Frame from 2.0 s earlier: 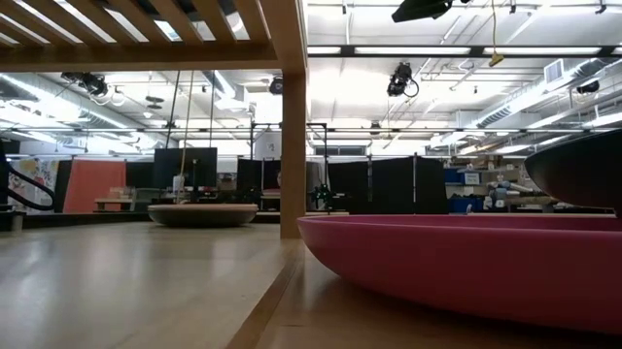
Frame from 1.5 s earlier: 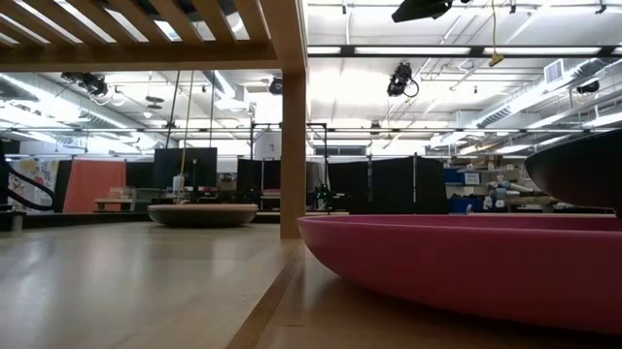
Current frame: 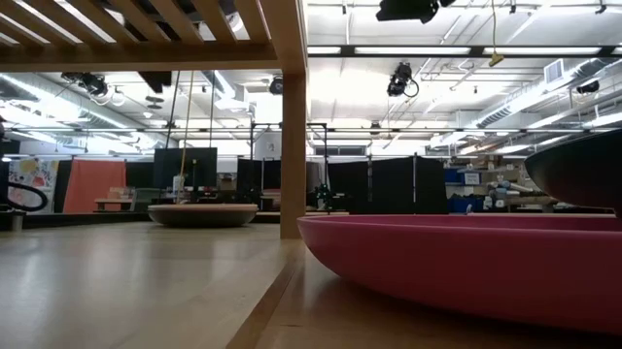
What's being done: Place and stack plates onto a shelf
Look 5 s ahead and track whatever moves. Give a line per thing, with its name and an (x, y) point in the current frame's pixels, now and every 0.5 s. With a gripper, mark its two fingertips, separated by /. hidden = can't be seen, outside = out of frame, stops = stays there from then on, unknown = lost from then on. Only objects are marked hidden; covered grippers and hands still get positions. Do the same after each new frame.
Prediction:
light pink plate: (203, 212) (203, 212) (203, 212) (203, 212) (203, 212) (204, 212) (205, 212) (207, 212) (218, 209) (236, 208) (254, 208)
dark gray plate: (203, 217) (203, 217) (203, 217) (203, 217) (203, 217) (204, 217) (205, 217) (207, 217) (217, 218) (235, 219) (255, 220)
robot's left gripper: (158, 100)/(166, 94) (154, 137)/(163, 134) (146, 162)/(158, 160) (137, 210)/(153, 208) (141, 209)/(157, 207) (134, 202)/(152, 202) (141, 216)/(160, 213) (145, 219)/(163, 216) (157, 232)/(169, 230) (178, 227)/(181, 226) (198, 224)/(201, 223)
robot's right gripper: (381, 8)/(378, 18) (369, 40)/(365, 47) (357, 66)/(355, 71) (356, 73)/(355, 78) (354, 80)/(354, 83) (352, 83)/(353, 84) (352, 84)/(353, 85) (352, 84)/(353, 85) (352, 84)/(353, 85) (352, 89)/(354, 91) (323, 123)/(330, 128)

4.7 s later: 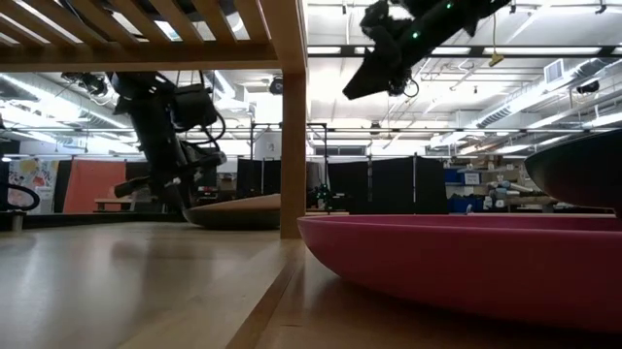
light pink plate: (243, 208) (261, 207) (267, 207) (273, 207) (277, 206) (280, 206) (282, 206) (285, 205) (288, 202) (291, 201) (293, 201)
dark gray plate: (242, 219) (264, 220) (271, 220) (278, 221) (282, 221) (283, 221) (284, 221) (285, 221) (286, 221) (289, 221) (292, 221)
robot's left gripper: (184, 227)/(187, 226) (207, 221)/(210, 220) (218, 218)/(220, 216) (221, 217)/(223, 216) (221, 217)/(223, 216) (221, 217)/(224, 215) (224, 215)/(228, 213) (223, 215)/(232, 210) (224, 215)/(236, 207) (226, 198)/(238, 190) (231, 186)/(242, 178)
robot's right gripper: (343, 95)/(347, 100) (318, 144)/(327, 150) (318, 164)/(328, 172) (323, 187)/(333, 194) (323, 190)/(329, 195) (326, 193)/(327, 193) (328, 193)/(328, 193) (327, 187)/(328, 187) stops

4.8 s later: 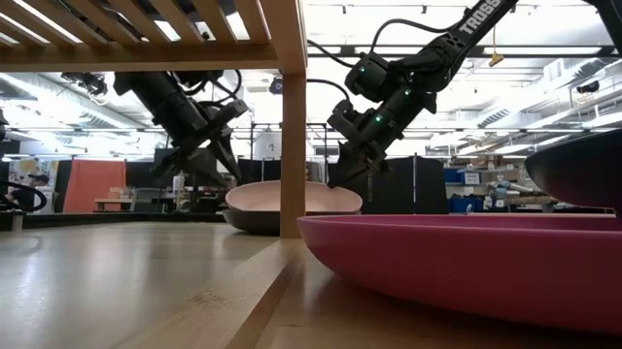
light pink plate: (294, 202) (291, 200) (289, 197) (287, 196) (284, 196) (281, 195) (280, 194) (284, 188) (297, 160) (317, 108) (297, 17)
robot's left gripper: (225, 191)/(237, 183) (233, 186)/(244, 178) (228, 191)/(239, 183) (220, 197)/(229, 192) (223, 195)/(224, 195) (224, 195)/(224, 195) (224, 195)/(224, 195) (227, 192)/(227, 192) (243, 179)/(243, 179) (267, 138)/(267, 138) (259, 79)/(259, 78)
robot's right gripper: (329, 186)/(330, 186) (326, 183)/(327, 183) (324, 180)/(324, 180) (323, 180)/(324, 180) (321, 178)/(321, 178) (318, 176)/(321, 178) (315, 172)/(323, 178) (311, 136)/(317, 144) (346, 137)/(353, 142) (372, 144)/(381, 145) (383, 155)/(391, 155)

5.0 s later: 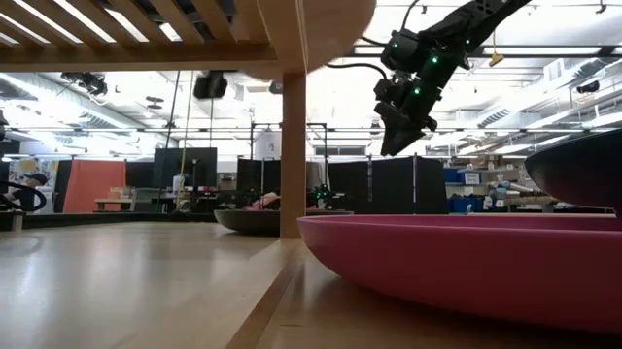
robot's left gripper: (259, 79)/(259, 78) (207, 10)/(207, 10) outside outside outside outside (184, 37)/(185, 3) (220, 83)/(227, 65) (209, 117)/(218, 104) (199, 138)/(209, 126) (201, 137)/(211, 126)
robot's right gripper: (383, 155)/(391, 155) (378, 153)/(388, 154) (375, 151)/(385, 152) (375, 151)/(385, 152) (375, 151)/(385, 152) (375, 151)/(385, 152) (367, 147)/(376, 151) (355, 139)/(364, 146) (345, 131)/(354, 139) (345, 152)/(356, 161) (335, 183)/(346, 192)

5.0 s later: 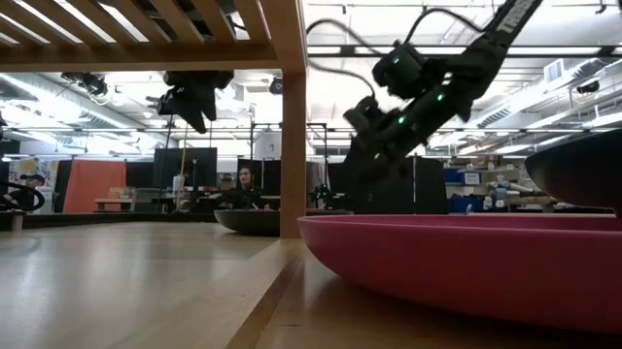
dark gray plate: (285, 221) (288, 221) (292, 221) (294, 221) (298, 218) (319, 202) (333, 168) (331, 148) (317, 125) (310, 114) (305, 108)
robot's left gripper: (201, 137)/(211, 126) (202, 137)/(211, 125) (202, 137)/(211, 125) (202, 137)/(211, 125) (202, 137)/(211, 125) (201, 138)/(211, 127) (215, 136)/(225, 126) (242, 125)/(253, 115) (247, 120)/(259, 111) (253, 116)/(264, 107) (255, 115)/(261, 109)
robot's right gripper: (335, 183)/(346, 192) (324, 215)/(337, 222) (327, 225)/(337, 229) (331, 225)/(332, 226) (331, 221)/(332, 222) (344, 191)/(345, 191) (359, 155)/(360, 155) (361, 138)/(361, 138) (346, 116)/(347, 116) (341, 103)/(341, 103) (338, 96)/(339, 98)

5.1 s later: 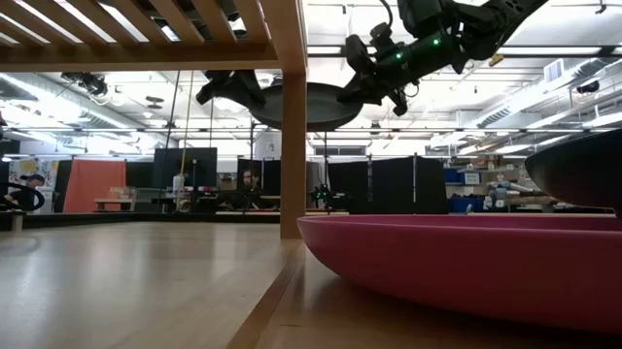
dark gray plate: (305, 108) (300, 106) (297, 106) (297, 107) (282, 94) hidden hidden hidden hidden hidden hidden
robot's left gripper: (255, 114)/(261, 110) (256, 114)/(257, 113) (257, 113)/(258, 112) (256, 114)/(257, 113) (245, 103)/(246, 102) (200, 41)/(201, 40) outside outside outside outside outside
robot's right gripper: (337, 96)/(339, 97) (332, 92)/(336, 96) (324, 84)/(333, 96) (329, 76)/(339, 91) (367, 63)/(374, 77) (377, 86)/(384, 98) (373, 99)/(381, 112) (369, 81)/(372, 98) (370, 67)/(370, 87) (371, 62)/(369, 83) (371, 62)/(369, 83)

